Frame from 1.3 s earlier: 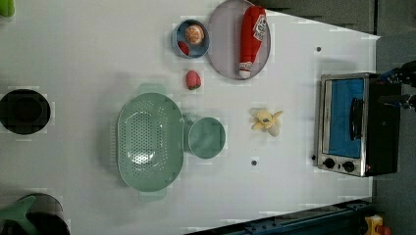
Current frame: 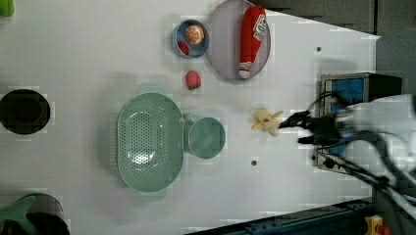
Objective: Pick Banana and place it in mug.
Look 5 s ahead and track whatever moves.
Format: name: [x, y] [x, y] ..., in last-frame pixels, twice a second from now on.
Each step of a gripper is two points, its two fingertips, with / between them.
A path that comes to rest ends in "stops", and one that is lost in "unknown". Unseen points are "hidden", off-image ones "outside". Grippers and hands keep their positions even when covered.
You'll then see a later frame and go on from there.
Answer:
yellow peeled plush banana: [266, 121] [266, 121] [266, 120] [265, 119] [281, 109] [306, 105] [294, 117] [259, 130] [228, 133] [204, 136] [204, 136]
black robot gripper: [278, 127]/[298, 141] [271, 125]/[283, 135] [264, 123]/[268, 128] [261, 124]/[262, 128] [277, 119]/[278, 122] [300, 118]/[301, 122] [289, 132]/[289, 136] [257, 143]/[258, 147] [235, 139]/[236, 143] [219, 134]/[221, 137] [250, 117]/[264, 130]

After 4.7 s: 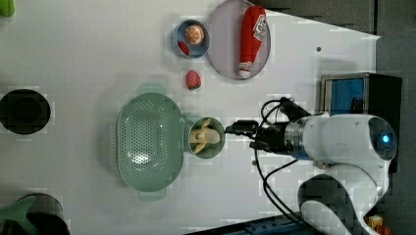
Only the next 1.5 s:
black robot gripper: [224, 130]/[227, 132] [275, 108]/[296, 128] [404, 93]/[411, 126] outside

